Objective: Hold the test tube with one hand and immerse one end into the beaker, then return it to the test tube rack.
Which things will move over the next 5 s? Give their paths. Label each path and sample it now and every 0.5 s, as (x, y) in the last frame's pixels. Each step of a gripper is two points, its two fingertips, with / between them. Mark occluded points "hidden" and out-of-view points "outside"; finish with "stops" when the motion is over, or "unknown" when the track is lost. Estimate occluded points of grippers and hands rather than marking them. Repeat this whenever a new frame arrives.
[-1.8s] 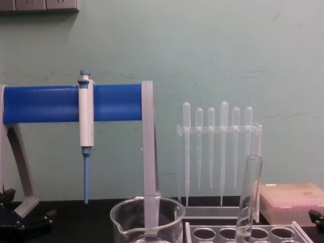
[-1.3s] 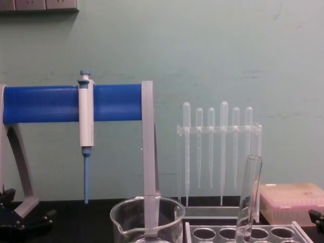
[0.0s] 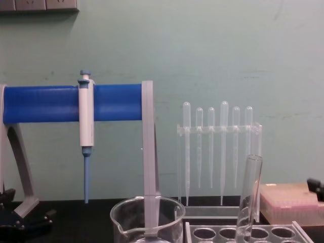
glass test tube: (246, 219) (246, 219) (246, 219) (246, 219) (246, 219) (246, 219) (246, 219) (246, 219) (246, 210) (247, 177) (245, 147)
robot's right gripper: (313, 188)/outside (313, 190)/outside (294, 220)/(313, 191) (261, 207)/(281, 183) (241, 207)/(260, 184) (236, 206)/(256, 182) (239, 200)/(252, 185) (246, 196)/(250, 190) (246, 189)/(250, 183) (246, 149)/(250, 145) (244, 114)/(248, 111)

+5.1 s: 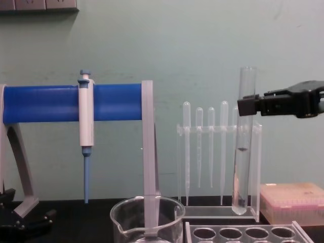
glass test tube: (244, 141) (244, 128) stops
robot's right gripper: (244, 109)/(247, 106) (245, 95)/(248, 93) stops

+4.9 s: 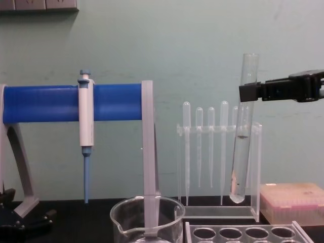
glass test tube: (244, 128) (244, 128) (244, 128) (244, 128) (223, 116) (180, 110) (158, 140) (154, 187) (152, 214) (153, 218) (152, 217)
robot's right gripper: (245, 96)/(249, 93) (245, 96)/(249, 93) (245, 96)/(249, 93) (245, 96)/(249, 93) (232, 85)/(235, 83) (175, 64)/(179, 63) (153, 112)/(158, 108) (149, 165)/(153, 160) (150, 186)/(154, 180) (150, 192)/(154, 187) (150, 191)/(154, 186)

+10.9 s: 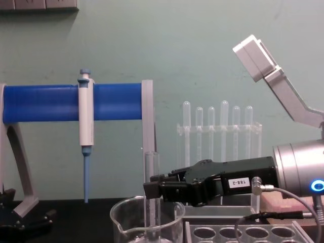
glass test tube: (152, 217) (152, 217) (152, 217) (152, 217) (152, 217) (153, 206) (155, 170) (179, 135) (232, 131) (254, 155) (252, 177)
robot's right gripper: (150, 191)/(154, 185) (150, 191)/(154, 185) (150, 191)/(154, 185) (150, 191)/(154, 185) (150, 191)/(154, 185) (150, 184)/(154, 178) (150, 145)/(154, 140) (169, 85)/(173, 82) (229, 86)/(232, 82) (260, 123)/(263, 119) (255, 145)/(258, 141)

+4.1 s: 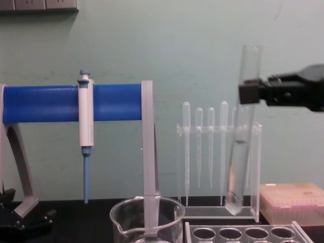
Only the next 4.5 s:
glass test tube: (242, 130) (257, 161) (250, 181) (247, 197) (245, 206) (244, 215) (245, 221) (246, 225) stops
robot's right gripper: (244, 96)/(246, 92) (260, 128)/(263, 124) (253, 148)/(257, 143) (247, 167)/(251, 162) (244, 188)/(247, 183) (243, 189)/(247, 184) (238, 193)/(248, 179) (265, 109)/(290, 98) outside outside

